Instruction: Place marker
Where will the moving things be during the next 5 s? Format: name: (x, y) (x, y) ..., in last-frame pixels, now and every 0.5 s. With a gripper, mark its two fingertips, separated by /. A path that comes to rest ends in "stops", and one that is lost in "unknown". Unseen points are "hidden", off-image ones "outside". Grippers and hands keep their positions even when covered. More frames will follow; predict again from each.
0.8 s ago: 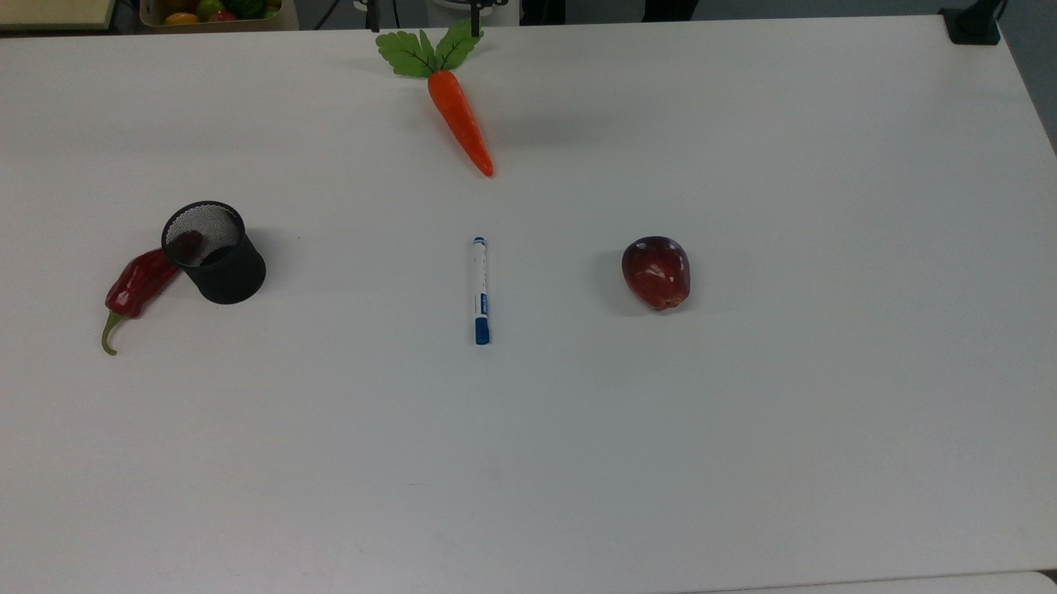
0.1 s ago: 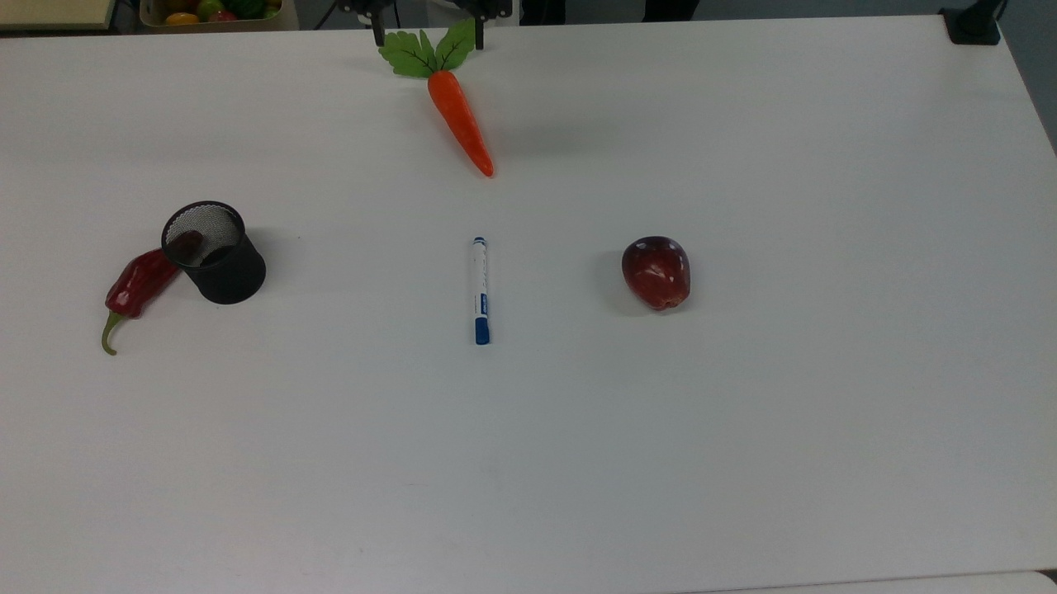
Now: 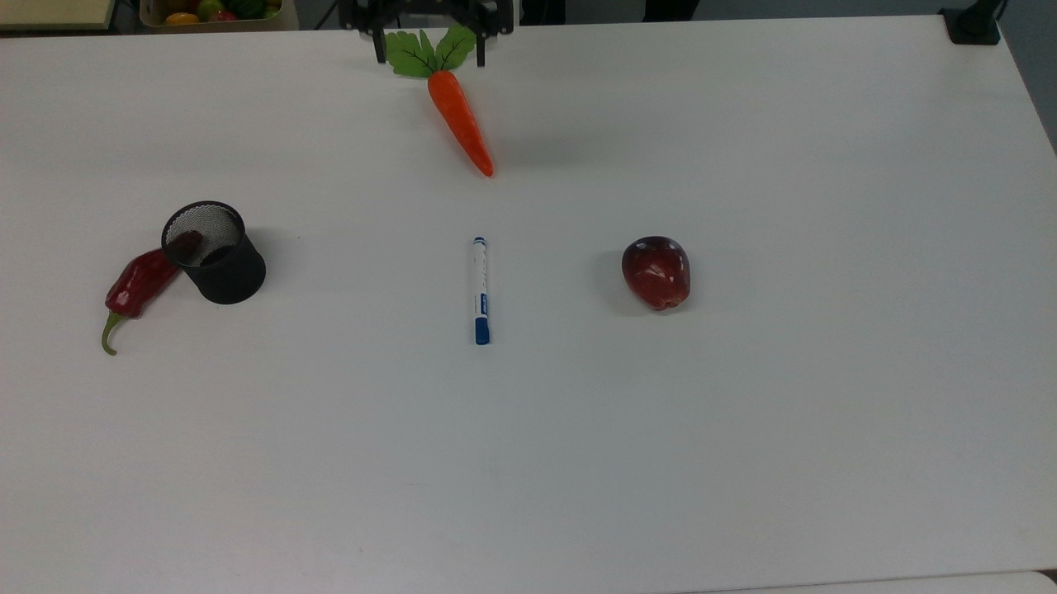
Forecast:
white marker with blue cap: (481, 292) (481, 292) (481, 292) (481, 292) (481, 292) (481, 292) (481, 292) (478, 281) (470, 237) (377, 205) (250, 211)
gripper: (385, 60)/(475, 62) (395, 158)/(479, 159) (426, 241)/(504, 240) (443, 291)/(516, 291) (452, 310)/(511, 310) (470, 323)/(496, 323) (475, 324)/(488, 324) (474, 323)/(487, 323) (468, 267)/(483, 267) (364, 230)/(379, 233) (215, 232)/(231, 237)

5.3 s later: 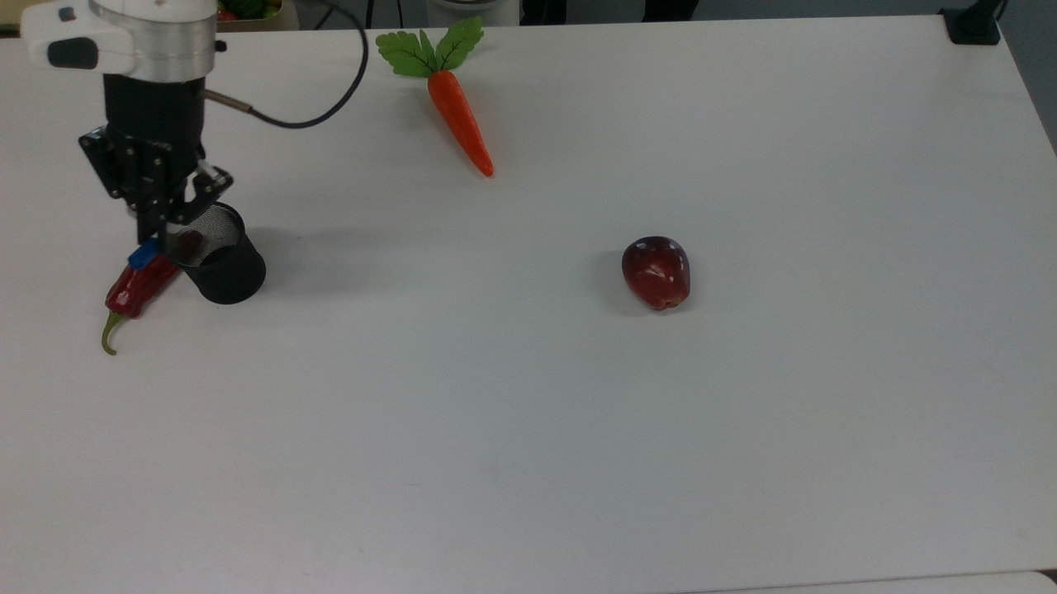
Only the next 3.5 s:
white marker with blue cap: (182, 221) (179, 258) (187, 264) (206, 252) stops
gripper: (151, 244)/(166, 250) (145, 284)/(159, 290) (160, 288)/(174, 294) (140, 276)/(193, 297) (167, 279)/(246, 305) (306, 271)/(392, 290) (383, 166)/(473, 181) (382, 45)/(474, 52)

